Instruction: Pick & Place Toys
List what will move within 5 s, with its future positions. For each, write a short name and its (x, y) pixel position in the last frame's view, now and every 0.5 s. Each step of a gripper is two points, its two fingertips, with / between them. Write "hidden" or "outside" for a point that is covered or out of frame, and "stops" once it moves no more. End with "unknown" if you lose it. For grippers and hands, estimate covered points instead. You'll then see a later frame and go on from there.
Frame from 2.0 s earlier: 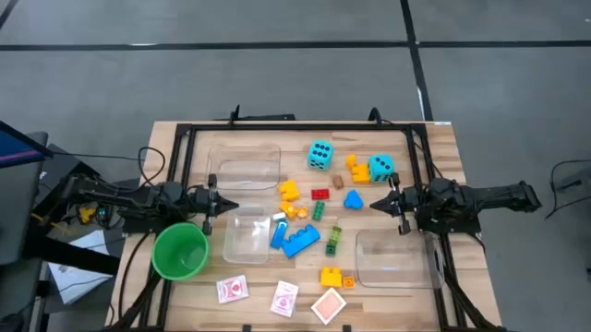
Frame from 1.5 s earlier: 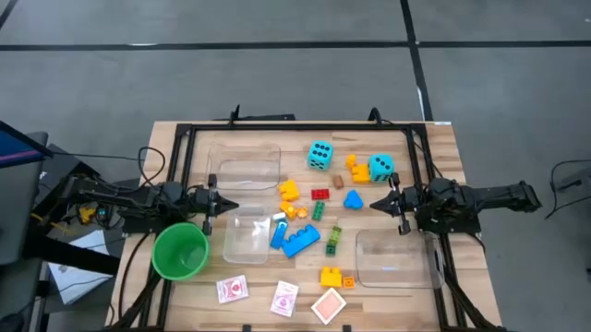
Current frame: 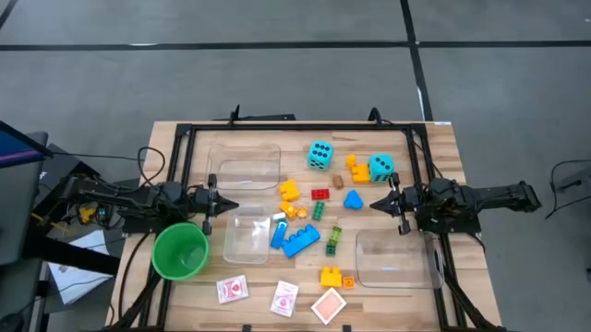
robot's left gripper: (239, 206)/(239, 206) (223, 188)/(223, 188) (209, 167)/(209, 172) (206, 147)/(215, 171) (210, 143)/(223, 166) (211, 143)/(223, 167) (215, 145)/(226, 170) stops
robot's right gripper: (369, 206)/(369, 206) (385, 188)/(385, 188) (389, 184)/(389, 182) (383, 181)/(384, 162) (359, 166)/(372, 148) (354, 178)/(375, 168) (341, 194)/(361, 184) (341, 200)/(361, 189) (345, 203)/(364, 193) (344, 204)/(363, 195) (347, 205)/(360, 198)

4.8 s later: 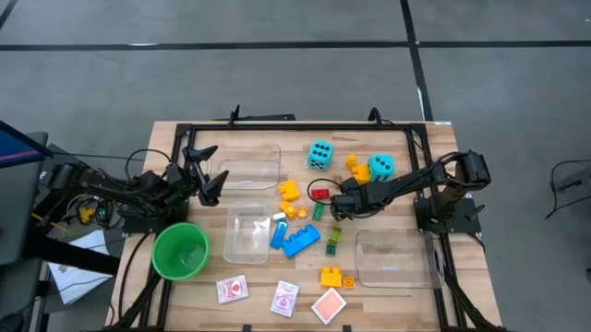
small blue triangular block: hidden hidden hidden (364, 173) (366, 200) (380, 237) (398, 260) (411, 264) (415, 265) stops
robot's left gripper: (218, 147)/(229, 171) (218, 147)/(228, 171) (219, 148)/(229, 172) (220, 148)/(230, 172) (210, 141)/(221, 164) (192, 127)/(205, 146) (192, 124)/(205, 146) (223, 118)/(240, 139) (229, 116)/(246, 137) stops
robot's right gripper: (345, 204)/(361, 196) (347, 205)/(360, 198) (347, 193)/(359, 185) (354, 176)/(367, 169) (353, 205)/(364, 197) (367, 253)/(376, 244) (390, 270)/(402, 264) (402, 269)/(415, 263) (404, 268)/(418, 261) (407, 271)/(421, 263) (407, 275)/(423, 264)

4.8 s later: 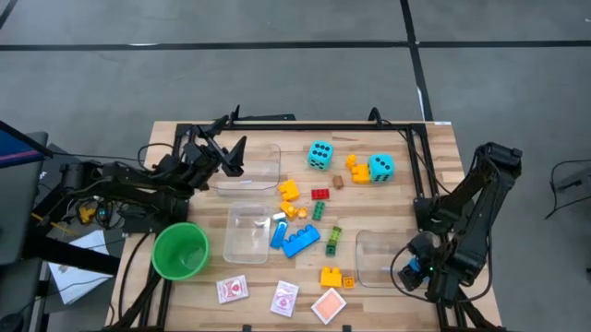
robot's left gripper: (229, 116)/(246, 137) (229, 117)/(246, 137) (233, 120)/(248, 142) (242, 129)/(255, 153) (255, 148)/(264, 175) (284, 179)/(289, 208) (304, 223)/(306, 253) (303, 232)/(308, 257) (301, 224)/(310, 246) (296, 230)/(305, 252) (292, 233)/(300, 255)
robot's right gripper: (406, 274)/(421, 264) (406, 269)/(423, 257) (385, 230)/(397, 213) (381, 222)/(391, 202) (378, 200)/(392, 182) (379, 191)/(394, 175) (380, 191)/(394, 172) (377, 197)/(391, 176) (376, 203)/(390, 181) stops

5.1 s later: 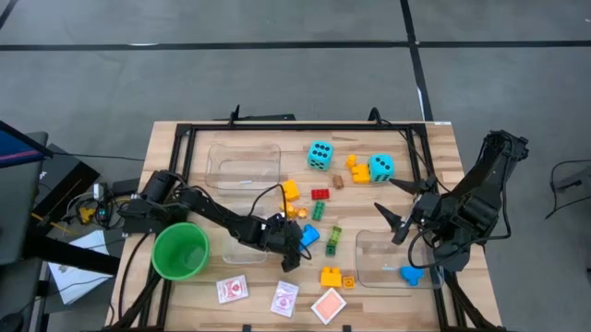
long blue building block: (301, 241) (302, 242) (303, 246) (306, 256) (310, 264) (317, 267) (319, 272) (318, 278) stops
robot's left gripper: (293, 233)/(300, 255) (294, 235)/(300, 253) (299, 237)/(303, 252) (307, 249)/(308, 267) (308, 254)/(307, 273) (315, 260)/(313, 279) (317, 265)/(315, 285) (318, 270)/(314, 290) stops
robot's right gripper: (375, 203)/(389, 180) (375, 203)/(389, 180) (375, 203)/(389, 180) (372, 216)/(382, 190) (351, 267)/(351, 241) (348, 287)/(343, 260) (345, 292)/(336, 266) (334, 296)/(325, 276) (333, 294)/(325, 274) (332, 290)/(327, 277) (330, 285)/(326, 276)

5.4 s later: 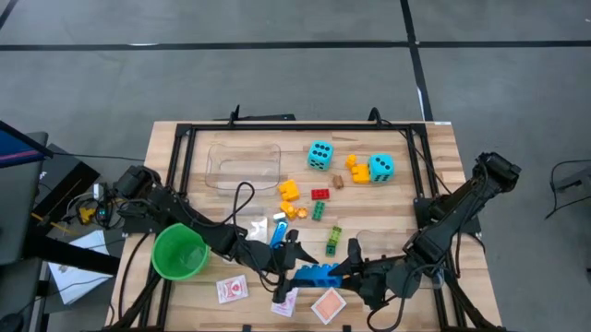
long blue building block: (318, 277) (321, 260) (325, 244) (336, 245) (351, 257) (366, 263) (379, 260) (392, 257) (399, 256) (414, 258) (421, 261)
robot's left gripper: (319, 265)/(315, 286) (315, 276)/(309, 298) (291, 240)/(291, 259) (272, 211)/(274, 227) (274, 184)/(279, 199) (278, 171)/(283, 186) (280, 176)/(284, 191) (279, 190)/(282, 206) stops
robot's right gripper: (331, 282)/(327, 274) (331, 278)/(327, 269) (331, 250)/(332, 239) (345, 241)/(349, 231) (366, 256)/(369, 248) (375, 269)/(377, 260) (382, 259)/(387, 251) (394, 257)/(399, 250) (396, 250)/(403, 245) (412, 250)/(420, 247) (416, 254)/(424, 249)

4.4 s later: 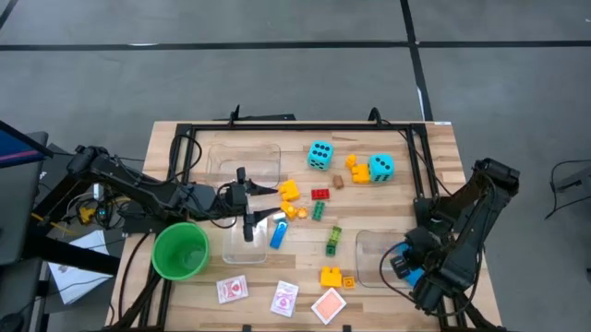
long blue building block: (412, 257) (420, 261) (424, 262) (425, 262) (425, 261) (424, 260) stops
robot's left gripper: (279, 192)/(281, 208) (279, 192)/(281, 208) (279, 192)/(281, 208) (279, 192)/(281, 208) (279, 192)/(281, 208) (279, 192)/(281, 208) (279, 192)/(281, 208) (279, 192)/(281, 208) (279, 192)/(281, 208) (281, 201)/(281, 218) (262, 285)/(247, 310)
robot's right gripper: (408, 249)/(417, 245) (415, 252)/(423, 248) (420, 257)/(429, 252) (418, 258)/(430, 250) (419, 258)/(431, 250) (417, 258)/(429, 249) (414, 249)/(425, 240) (400, 241)/(410, 231) (370, 234)/(379, 222) (354, 255)/(363, 236) (351, 258)/(361, 231)

